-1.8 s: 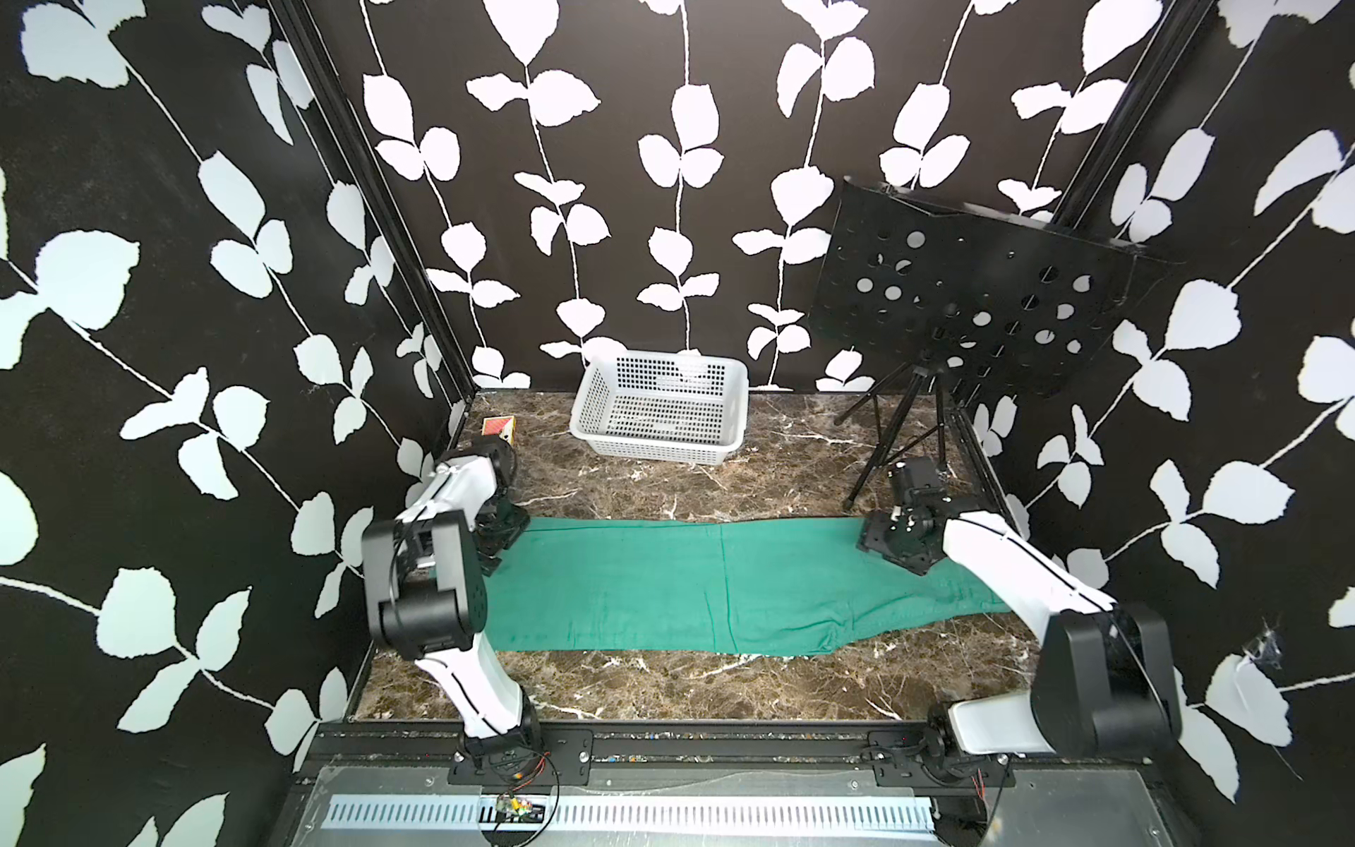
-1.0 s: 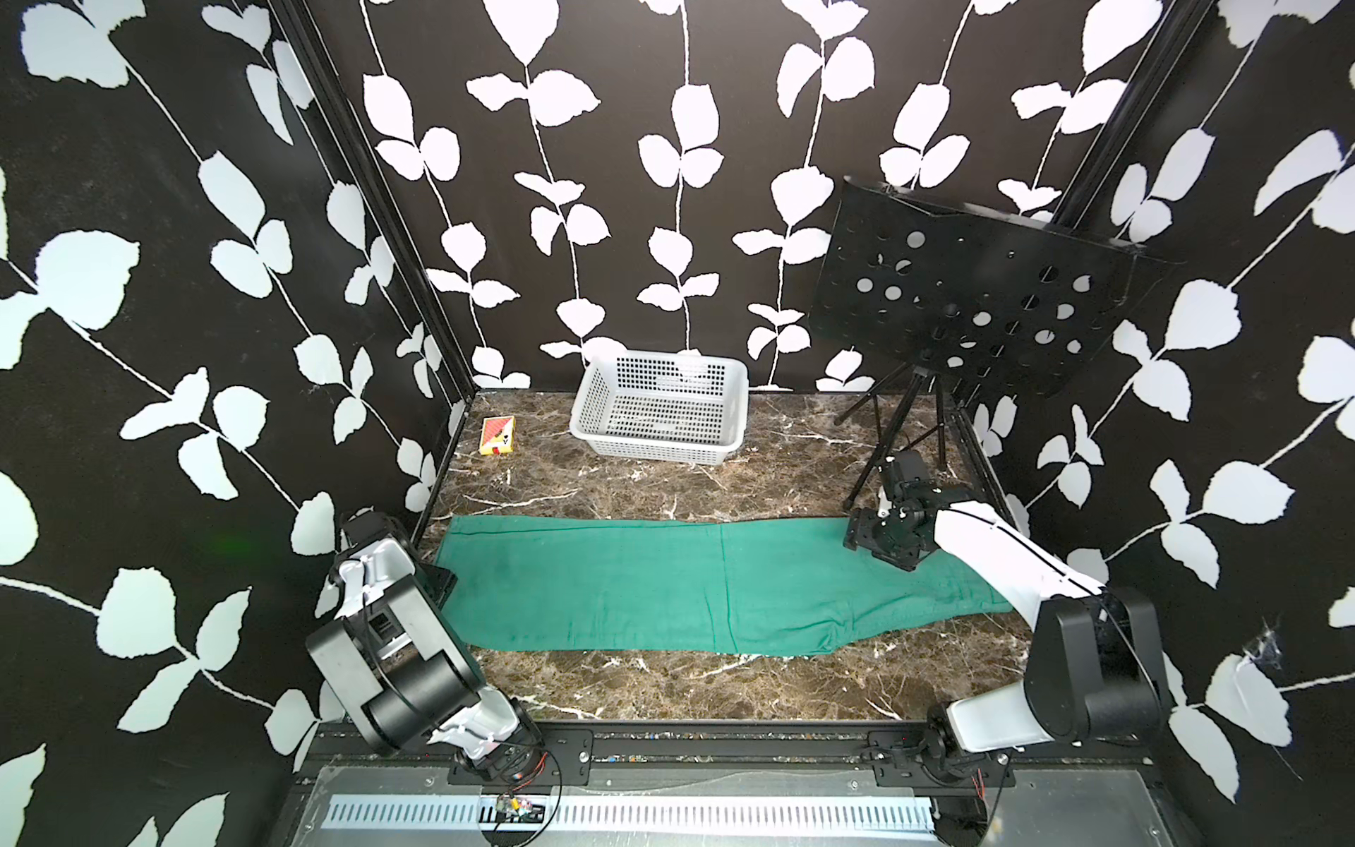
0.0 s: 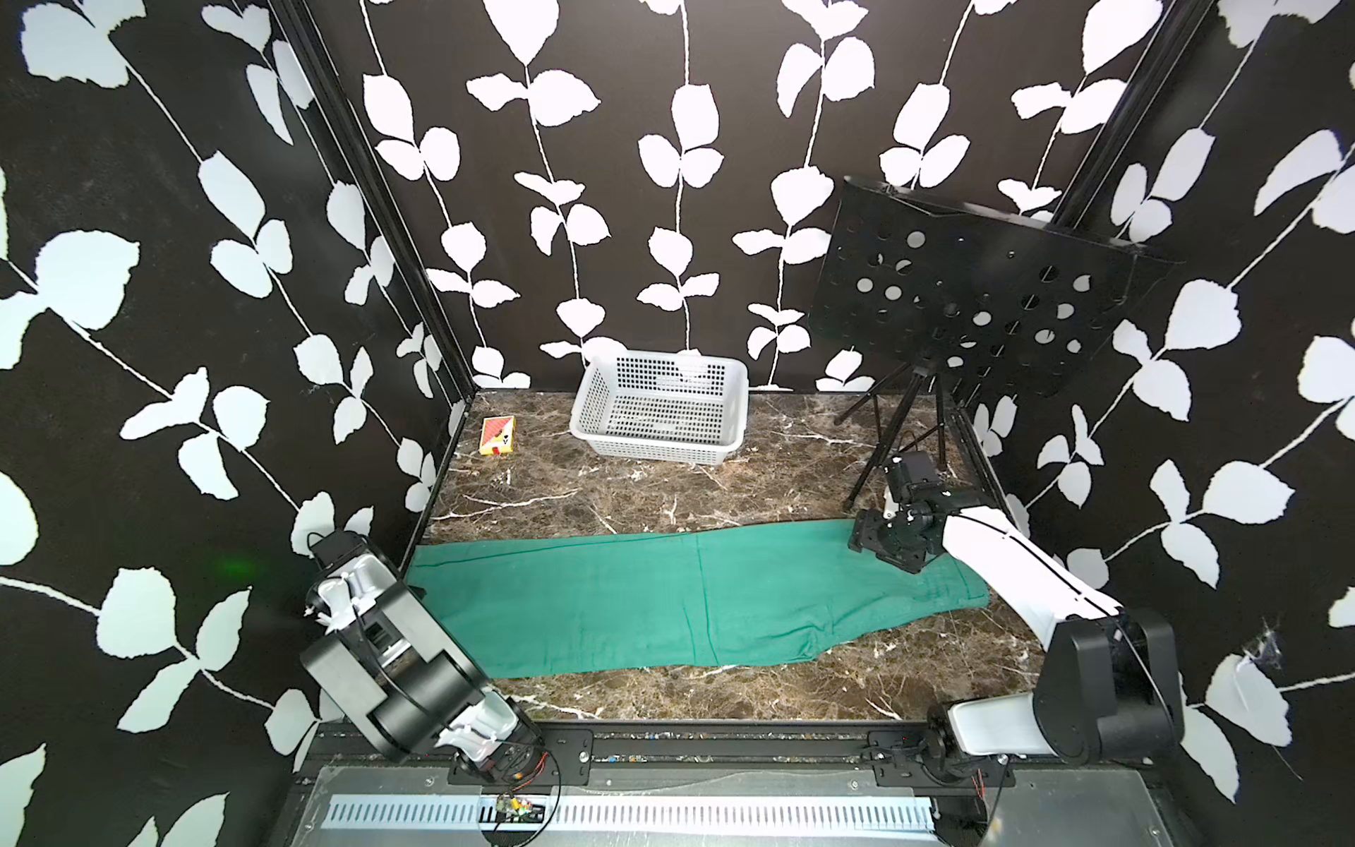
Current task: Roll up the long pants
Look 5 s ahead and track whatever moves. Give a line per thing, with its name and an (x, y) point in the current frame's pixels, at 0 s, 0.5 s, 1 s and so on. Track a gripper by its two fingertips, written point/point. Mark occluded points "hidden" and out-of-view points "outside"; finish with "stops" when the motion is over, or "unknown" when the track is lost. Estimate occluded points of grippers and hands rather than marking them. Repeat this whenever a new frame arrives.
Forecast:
green long pants: (677, 597) (695, 597) (739, 594) (776, 588) (801, 583) (813, 581) (817, 580) (817, 580) (817, 580) (789, 578) (723, 576)
robot's left gripper: (401, 639)/(402, 639) (457, 571)/(458, 570) (591, 552)/(591, 551) (720, 498)/(720, 497) (815, 480)/(815, 479) (880, 487)/(880, 487) (912, 538)/(922, 500) (749, 532)/(782, 507) (672, 653)/(713, 631) (700, 628)/(701, 628) (578, 595)/(584, 590)
robot's right gripper: (851, 543)/(886, 557) (855, 542)/(890, 554) (855, 529)/(890, 539) (870, 519)/(909, 532) (894, 493)/(934, 508) (924, 497)/(967, 513) (936, 506)/(981, 523) (931, 509)/(978, 526) (903, 539)/(943, 559) (900, 537)/(939, 560) (872, 570)/(909, 595)

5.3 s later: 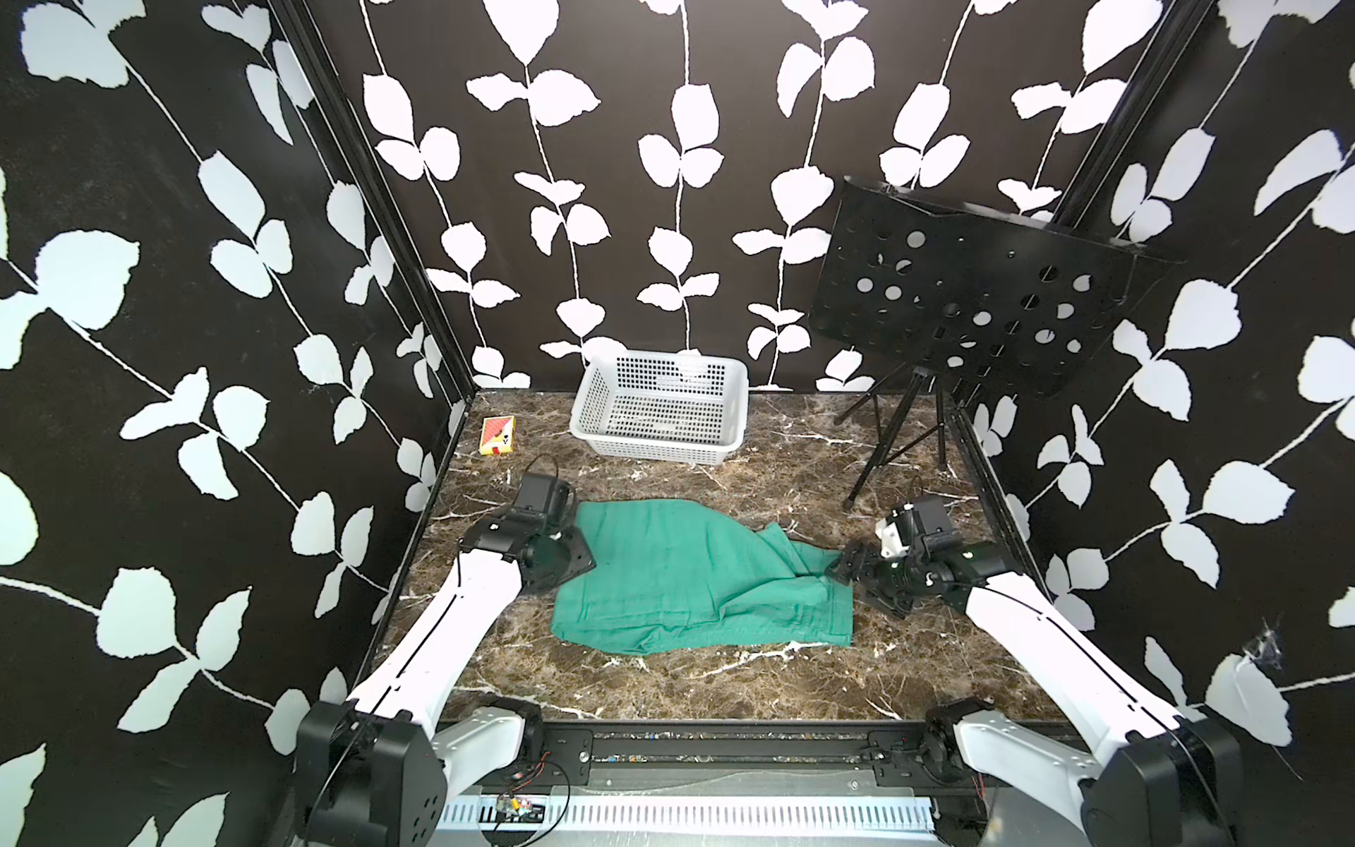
robot's left gripper: (564, 573)/(591, 558) (727, 549)/(755, 568) (803, 566)/(814, 612) (807, 596)/(807, 597) (782, 562)/(783, 562) (764, 537)/(764, 537) (766, 533)/(766, 534) (772, 533)/(772, 533) (780, 534)/(780, 534) (804, 546)/(804, 546) (800, 551)/(800, 551)
robot's right gripper: (828, 573)/(861, 597) (871, 543)/(910, 567) (889, 573)/(931, 597) (892, 580)/(934, 604) (843, 577)/(883, 607) (808, 522)/(823, 568) (794, 531)/(808, 582) (778, 521)/(789, 571) (764, 499)/(772, 544) (811, 485)/(813, 508) (848, 539)/(869, 580)

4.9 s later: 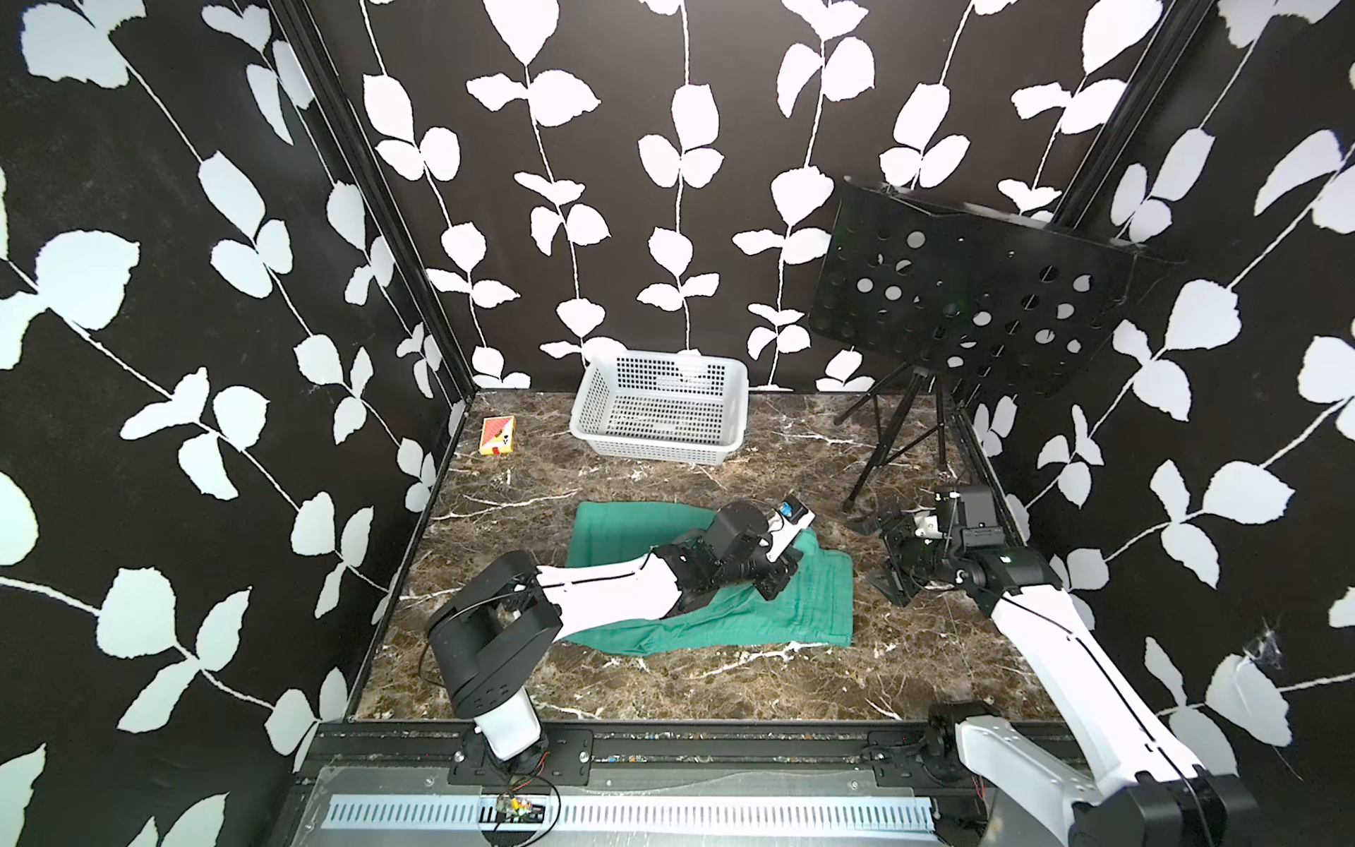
green long pants: (701, 578) (701, 578) (702, 578) (707, 581) (722, 587) (729, 591) (727, 592) (725, 593) (726, 593) (731, 605) (733, 610)
robot's left gripper: (802, 555)/(802, 555) (797, 547)/(797, 547) (790, 537)/(790, 537) (810, 564)/(810, 564) (854, 618)/(856, 621) (821, 572)/(854, 619) (659, 540)/(699, 531) (596, 598)/(628, 578) (587, 627)/(617, 610) (583, 634)/(607, 621) (570, 581)/(621, 566)
robot's right gripper: (847, 526)/(867, 574) (819, 604)/(819, 604) (761, 546)/(762, 551) (799, 500)/(799, 510) (831, 538)/(836, 555) (889, 563)/(923, 587) (868, 601)/(900, 613) (871, 625)/(885, 633) (878, 623)/(879, 624) (891, 650)/(891, 650) (879, 606)/(922, 628)

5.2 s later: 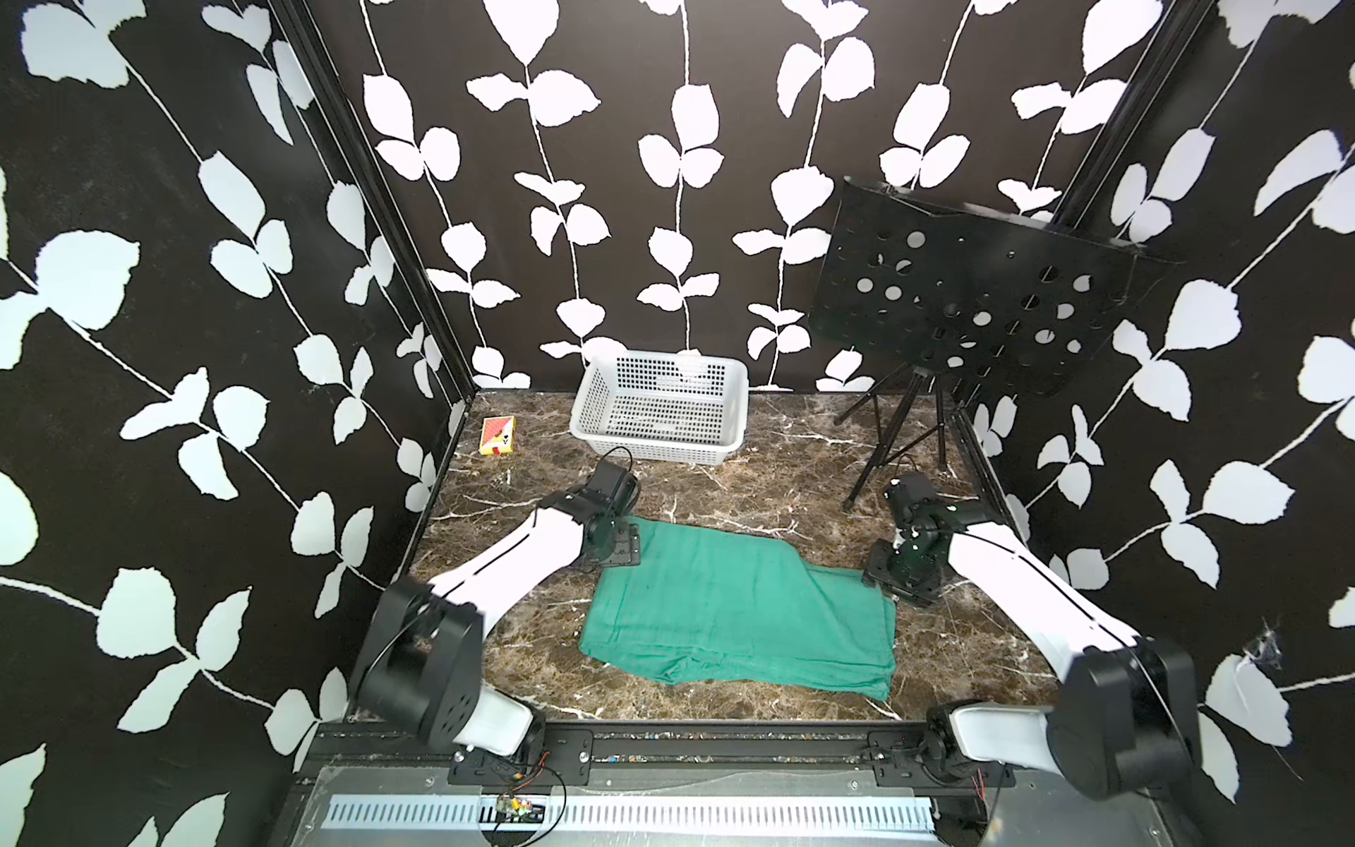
green long pants: (733, 610) (728, 610) (723, 617) (718, 631) (714, 631) (707, 614) (697, 596) (694, 593) (696, 581) (706, 563) (707, 563)
robot's left gripper: (583, 554)/(629, 549) (606, 565)/(634, 562) (617, 565)/(617, 565) (602, 586)/(604, 585) (570, 594)/(603, 577) (551, 587)/(587, 567) (605, 573)/(636, 562) (618, 573)/(646, 559) (616, 580)/(642, 565) (641, 599)/(661, 588) (617, 594)/(642, 577)
robot's right gripper: (868, 583)/(900, 596) (862, 584)/(878, 592) (880, 578)/(881, 579) (869, 593)/(907, 616) (865, 630)/(887, 646) (854, 609)/(854, 609) (804, 495)/(837, 509) (806, 563)/(831, 588) (800, 538)/(803, 541) (801, 500)/(829, 526) (743, 581)/(774, 603)

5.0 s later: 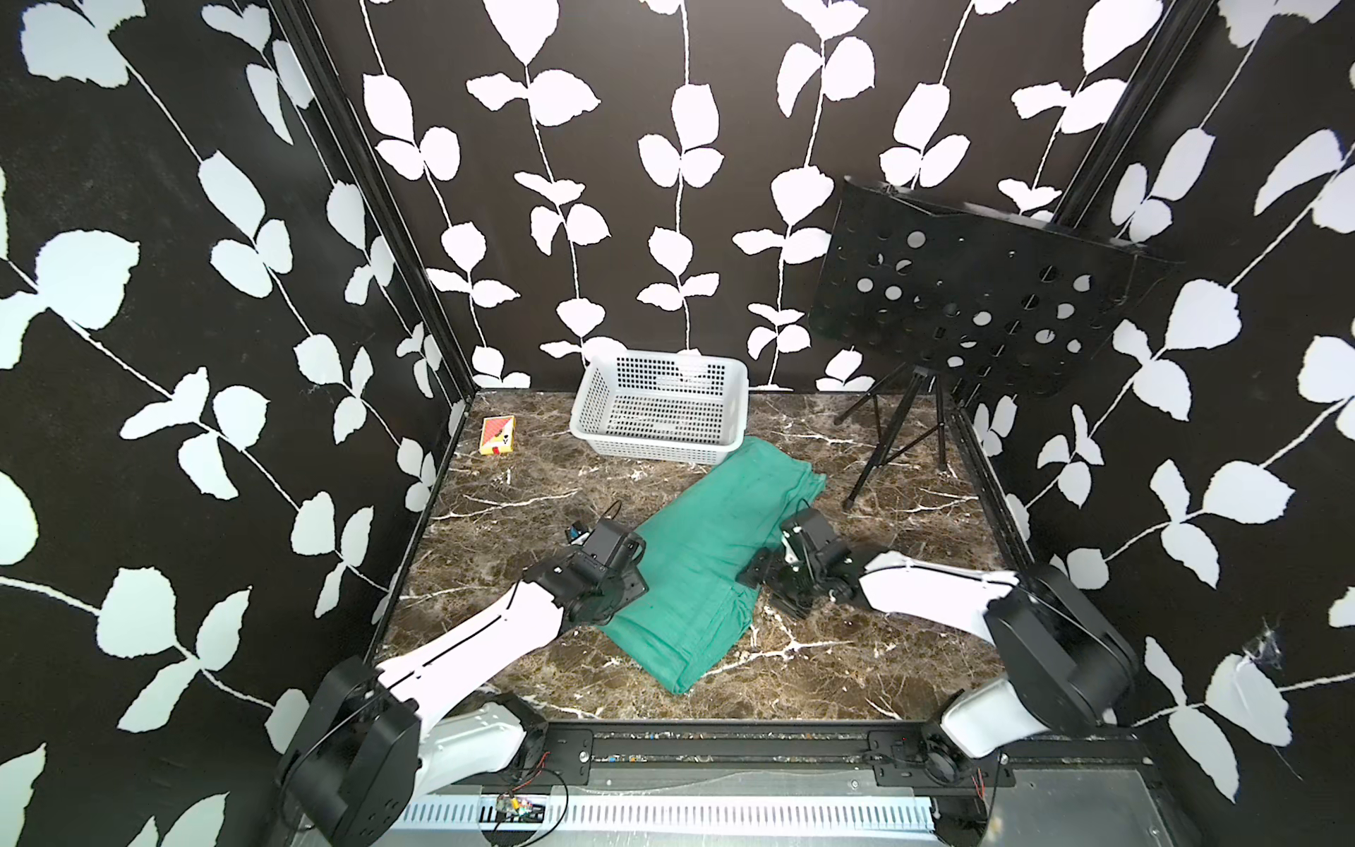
green long pants: (707, 563) (712, 568) (749, 570) (749, 569) (749, 562) (743, 558) (742, 556) (742, 556) (739, 563) stops
robot's left gripper: (615, 594)/(640, 577) (594, 601)/(624, 581) (621, 616)/(651, 601) (619, 624)/(645, 607) (608, 635)/(634, 615) (625, 656)/(651, 624) (636, 633)/(645, 619) (643, 615)/(644, 614) (634, 626)/(635, 625) (617, 617)/(627, 599) (635, 644)/(652, 627)
robot's right gripper: (739, 579)/(769, 600) (759, 580)/(760, 581) (789, 560)/(816, 567) (724, 687)/(734, 650) (724, 672)/(725, 668) (701, 662)/(701, 661) (692, 667)/(692, 666) (690, 692)/(701, 656) (690, 664)/(690, 663) (701, 660)/(702, 659) (703, 655)/(704, 654)

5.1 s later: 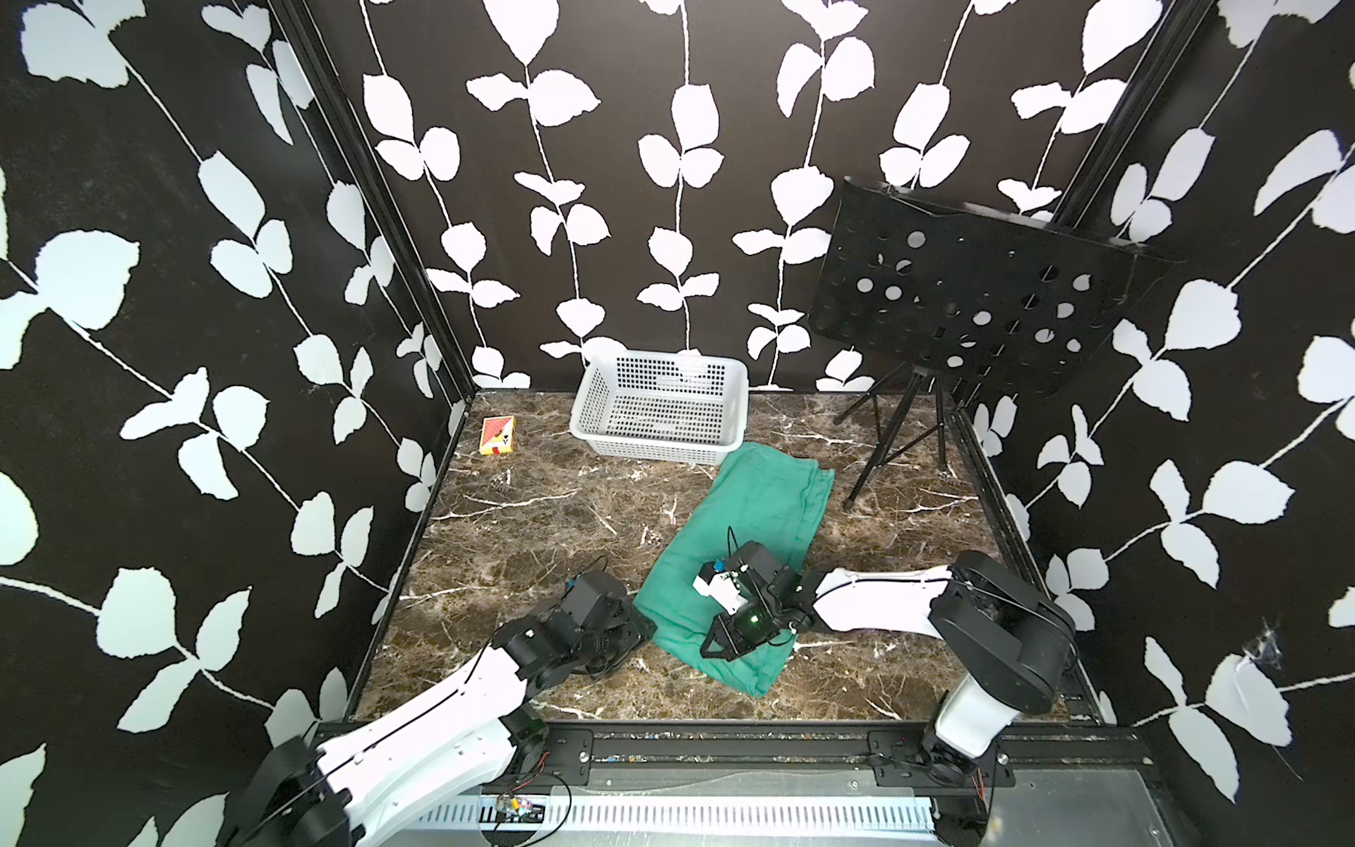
green long pants: (739, 570) (742, 568) (745, 564) (745, 560) (747, 558) (750, 557) stops
robot's left gripper: (637, 645)/(656, 626) (649, 639)/(661, 626) (659, 629)/(664, 624) (660, 629)/(664, 625) (650, 617)/(675, 594) (656, 632)/(681, 603) (673, 634)/(692, 611) (690, 613)/(692, 611) (690, 617)/(693, 614) (671, 602)/(693, 576) (667, 612)/(692, 591)
robot's right gripper: (704, 654)/(704, 654) (707, 652)/(709, 651) (717, 657)/(737, 629) (726, 663)/(730, 645) (738, 650)/(740, 647) (746, 652)/(748, 651) (745, 657)/(748, 656) (752, 645)/(771, 627) (741, 653)/(746, 643) (743, 628)/(744, 627) (738, 630)/(740, 630)

